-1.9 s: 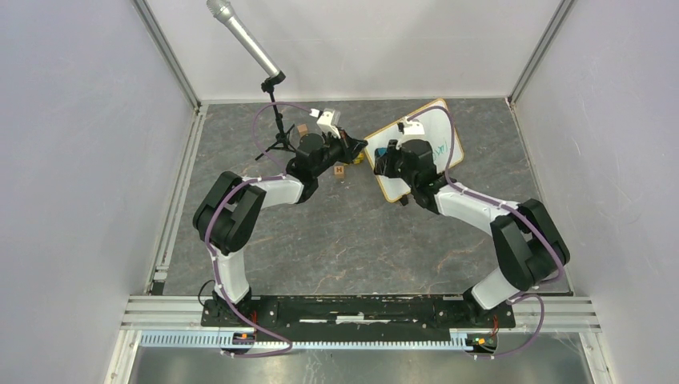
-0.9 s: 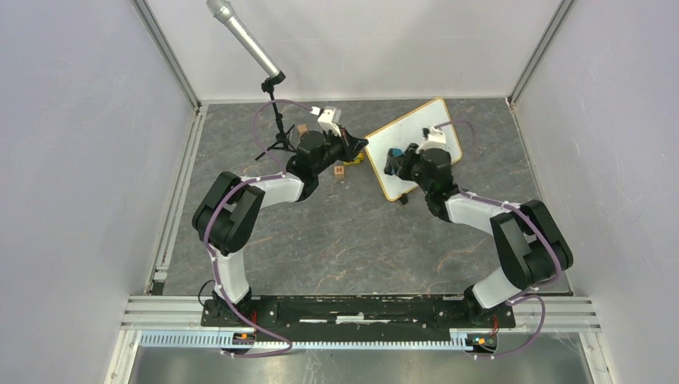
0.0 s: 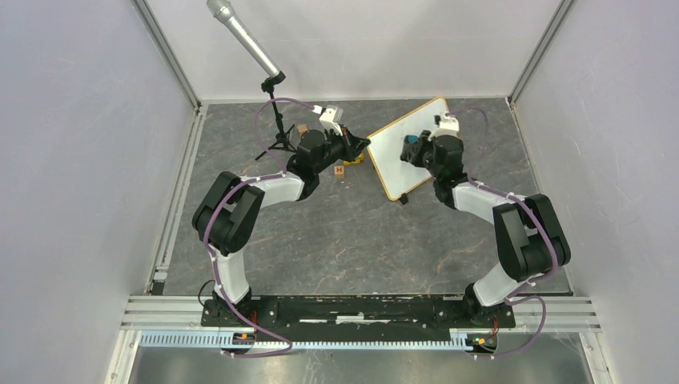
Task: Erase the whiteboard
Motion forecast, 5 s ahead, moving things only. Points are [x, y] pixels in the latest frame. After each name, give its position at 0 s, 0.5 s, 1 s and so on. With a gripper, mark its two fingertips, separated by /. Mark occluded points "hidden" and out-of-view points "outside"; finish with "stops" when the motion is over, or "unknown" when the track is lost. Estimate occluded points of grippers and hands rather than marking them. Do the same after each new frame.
blue eraser: [410, 145] [404, 152] [431, 157] [409, 131] [433, 157] [426, 132] [437, 150] [432, 140] [445, 149] [441, 133] [453, 138]
robot's right gripper: [410, 145]/[414, 146] [405, 152]/[409, 152] [431, 159]/[434, 160] [410, 128]/[413, 129] [433, 157]/[436, 158] [426, 133]/[429, 134] [438, 154]/[441, 155] [433, 136]/[436, 137] [445, 150]/[448, 151] [446, 133]/[448, 134] [446, 133]/[449, 134]

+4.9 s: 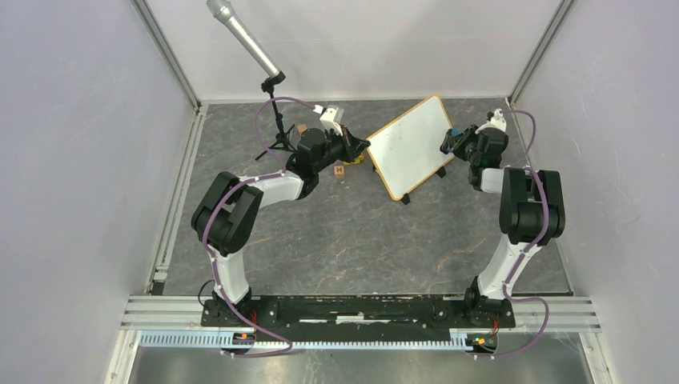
blue eraser: [452, 139] [455, 134] [466, 148] [422, 163] [391, 166] [400, 167] [403, 162] [391, 157] [392, 174] [410, 192] hidden
robot's left gripper: [369, 143]/[369, 143] [370, 143]/[370, 143] [369, 143]/[369, 143] [368, 145]/[368, 145] [368, 145]/[368, 145] [366, 145]/[366, 145] [367, 145]/[367, 145] [366, 145]/[366, 145] [365, 146]/[365, 146] [365, 152]/[370, 154] [359, 156]/[370, 160]
robot's right gripper: [450, 138]/[452, 140] [455, 134]/[458, 135] [466, 149]/[469, 150] [420, 204]/[423, 203] [380, 153]/[383, 153] [407, 178]/[410, 179] [389, 155]/[392, 155] [398, 176]/[401, 176] [391, 170]/[394, 170] [410, 204]/[413, 204] [401, 245]/[413, 238]

